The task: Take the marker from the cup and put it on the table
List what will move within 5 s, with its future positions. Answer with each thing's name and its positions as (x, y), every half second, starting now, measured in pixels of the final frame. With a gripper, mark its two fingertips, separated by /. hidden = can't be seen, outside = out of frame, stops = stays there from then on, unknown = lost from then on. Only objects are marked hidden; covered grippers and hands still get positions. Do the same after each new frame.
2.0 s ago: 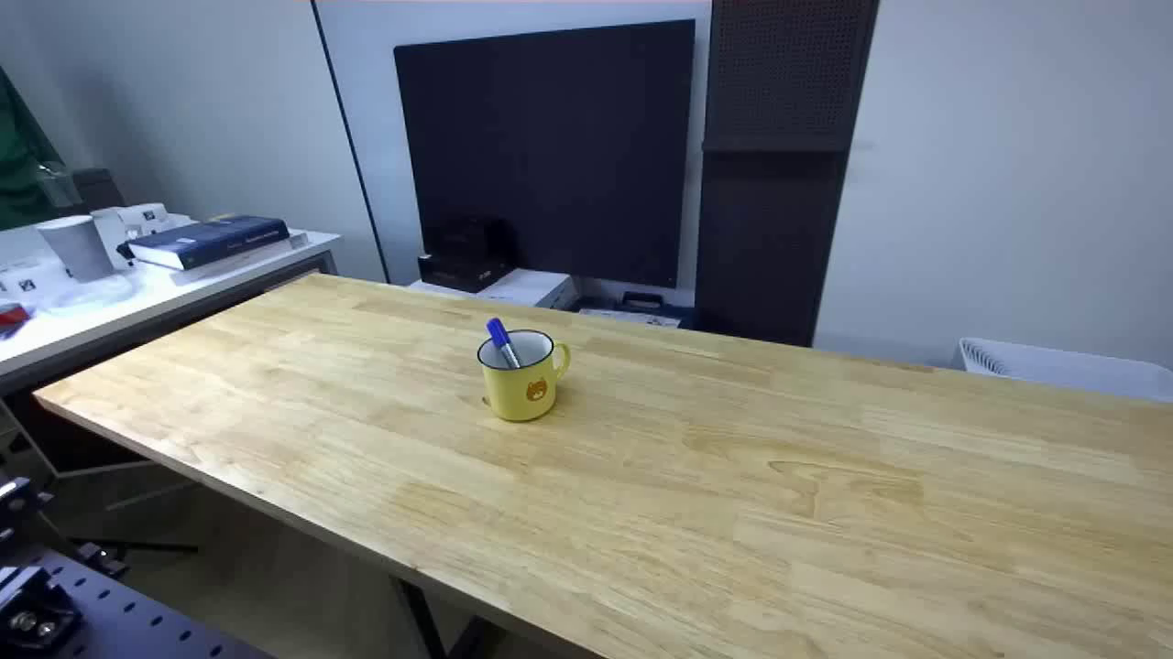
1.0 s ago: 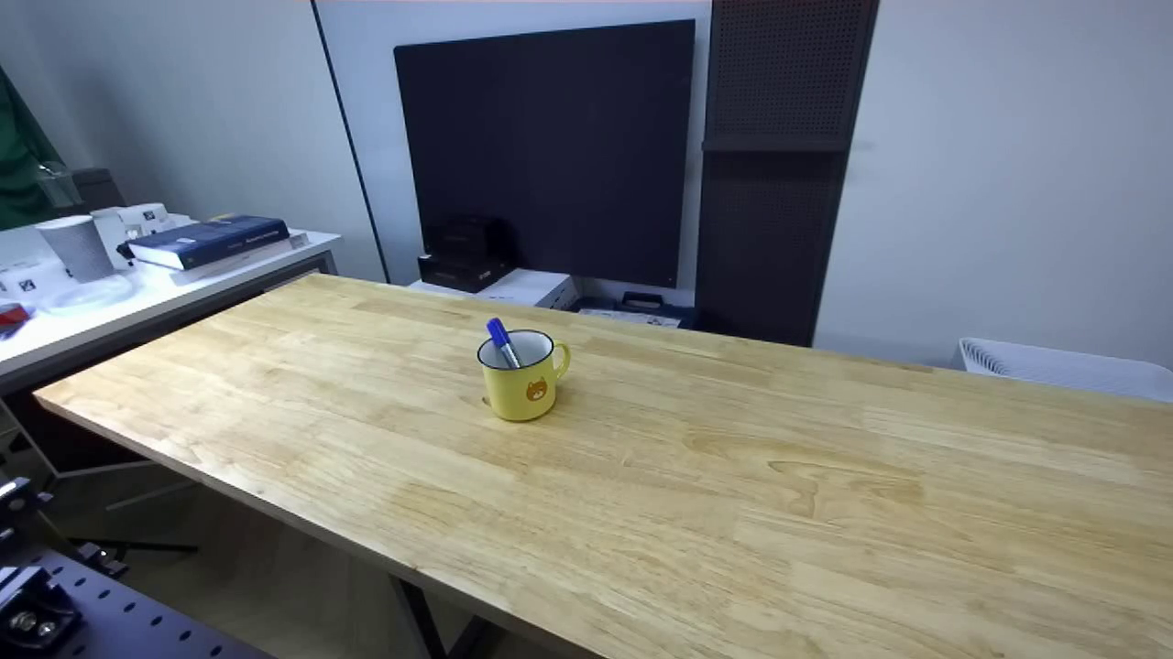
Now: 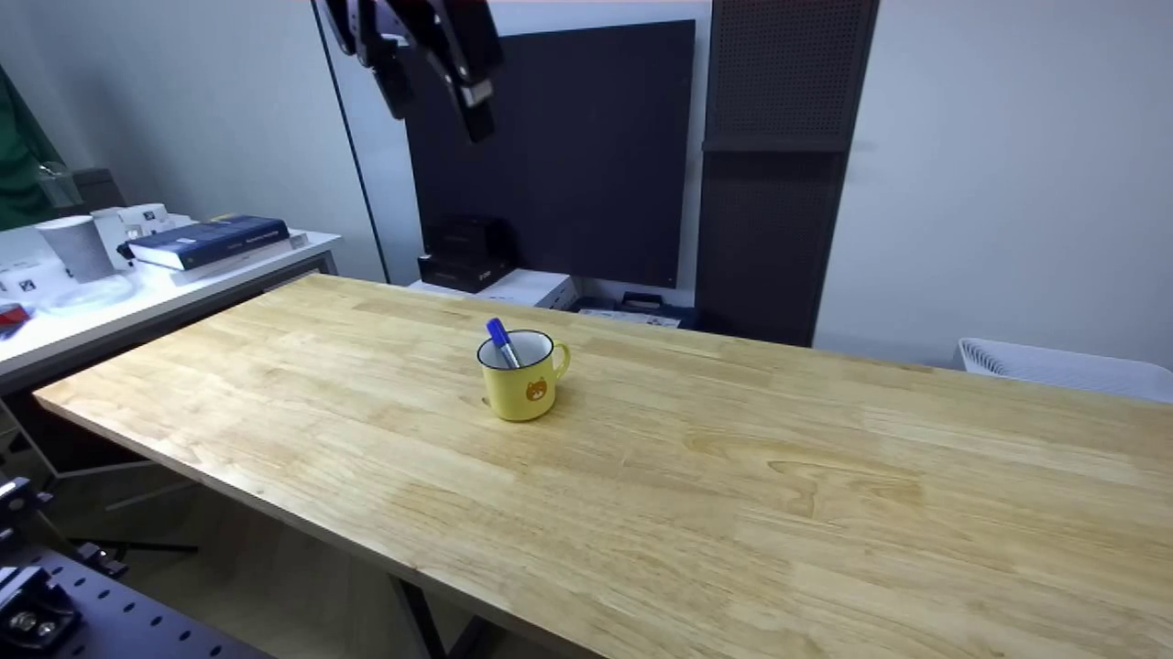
gripper: (481, 130)/(411, 111) (487, 137)/(414, 118) (474, 227)/(387, 190) (539, 312)/(451, 292) (571, 340)/(486, 327) (637, 344)/(557, 355) (624, 275)/(558, 288) (607, 256)/(543, 266) (522, 250)/(461, 255) (506, 259)/(444, 261) (509, 260)/(447, 264)

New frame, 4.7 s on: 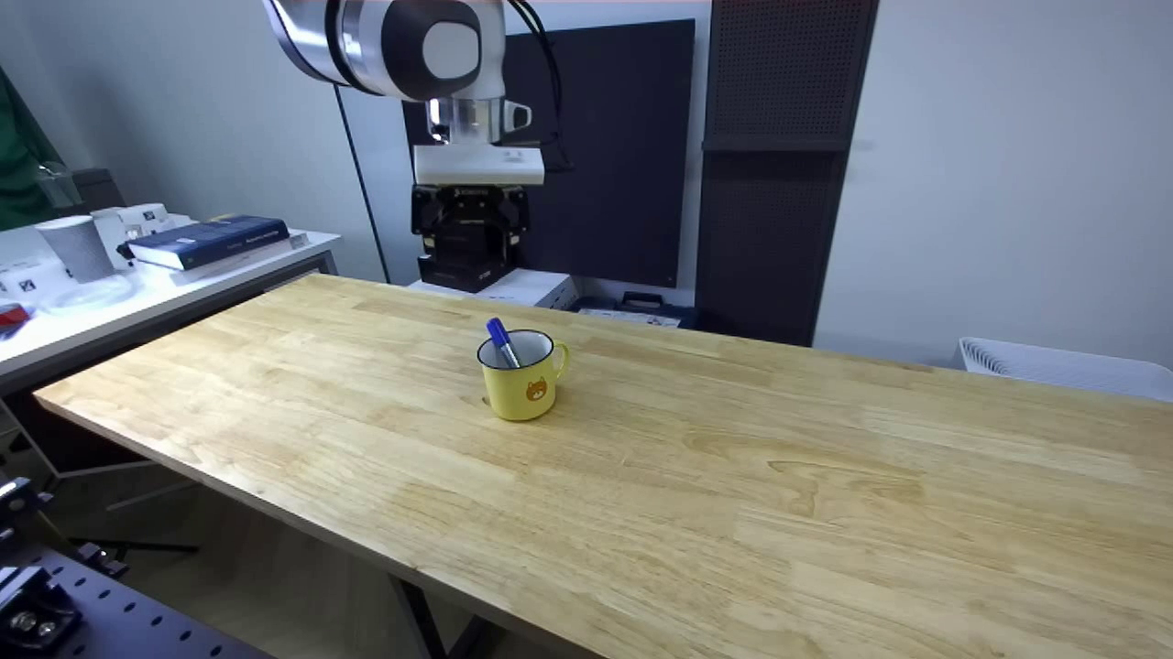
gripper: (506, 259)/(444, 261) (522, 272)/(461, 277) (530, 315)/(469, 320) (543, 307)/(482, 314) (532, 322)/(469, 330) (520, 319)/(480, 326) (509, 317)/(497, 319) (505, 315)/(501, 316) (525, 281)/(524, 281) (520, 286)/(484, 293) (508, 312)/(440, 324)

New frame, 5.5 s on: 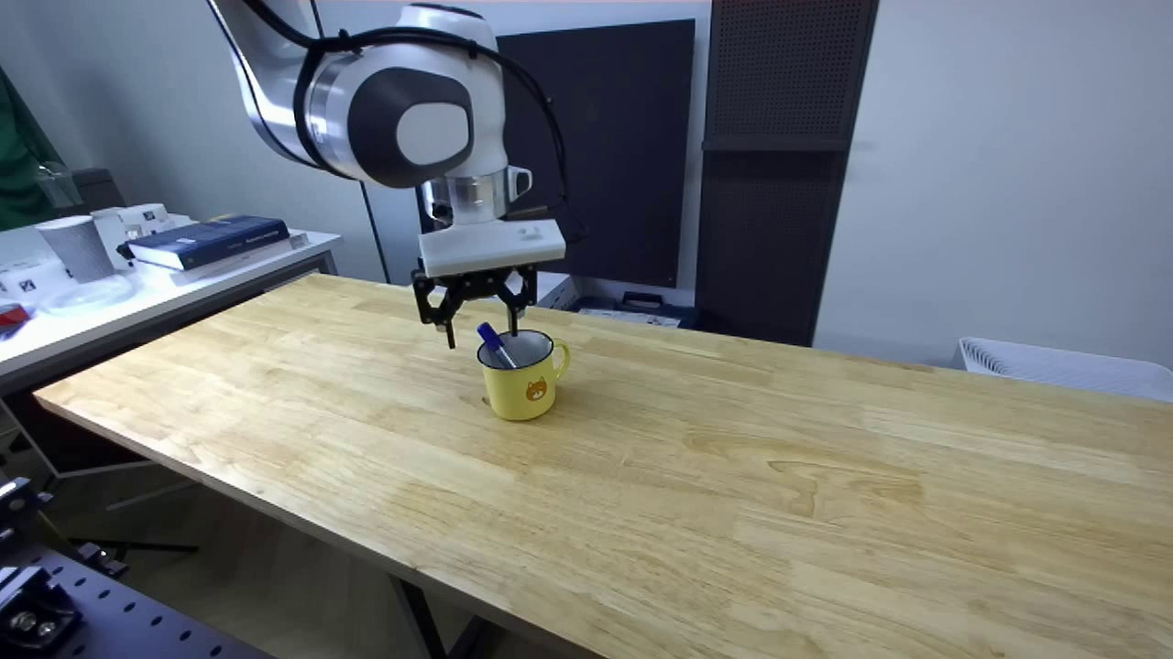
blue-capped marker: (510, 361) (508, 362) (517, 349) (540, 297) (580, 258) (582, 313) (581, 352) (587, 368) (588, 381) (587, 393) (587, 405)
gripper: (513, 332)/(455, 344) (501, 337)/(478, 342) (507, 323)/(493, 326) (542, 264)/(527, 267) (588, 195)/(571, 197) (608, 273)/(590, 271) (581, 322)/(566, 319) (606, 332)/(592, 328) (625, 361)/(611, 356) (624, 373)/(610, 367) (647, 378)/(605, 361)

